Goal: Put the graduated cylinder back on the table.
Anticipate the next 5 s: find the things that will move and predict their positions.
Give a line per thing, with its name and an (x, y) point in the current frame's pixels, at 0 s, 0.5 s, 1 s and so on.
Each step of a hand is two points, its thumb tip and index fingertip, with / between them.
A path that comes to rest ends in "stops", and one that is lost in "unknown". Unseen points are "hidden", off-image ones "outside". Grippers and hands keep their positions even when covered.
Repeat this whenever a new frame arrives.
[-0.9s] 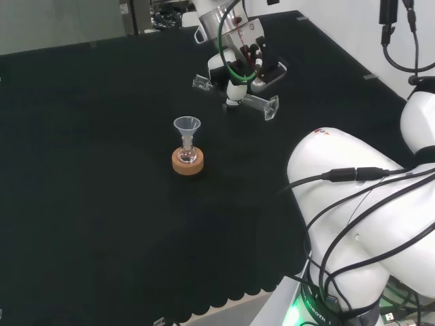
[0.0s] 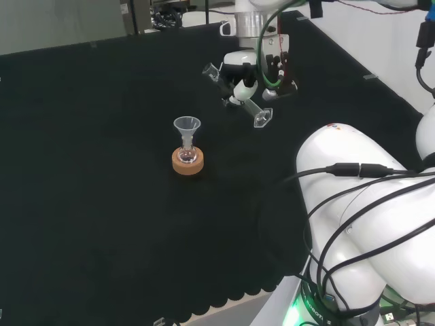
clear graduated cylinder: (237, 96) (237, 97) (237, 98) (235, 99) (235, 103) (237, 104) (237, 104) (238, 105) (241, 105) stops
five-fingered robot hand: (226, 103)/(222, 85) (227, 103)/(223, 86) (227, 103)/(224, 88) (224, 103)/(224, 89) (226, 108)/(226, 93) (228, 109)/(228, 94) (228, 109)/(228, 94) (228, 109)/(229, 94) (232, 110)/(232, 95) (235, 110)/(235, 95) (234, 109)/(230, 96)

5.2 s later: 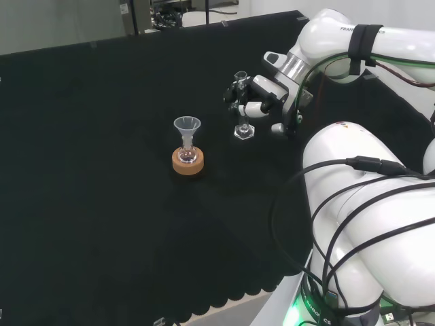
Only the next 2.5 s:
five-fingered robot hand: (232, 109)/(228, 96) (238, 103)/(232, 88) (237, 100)/(234, 81) (239, 94)/(240, 69) (248, 85)/(249, 58) (259, 72)/(262, 43)

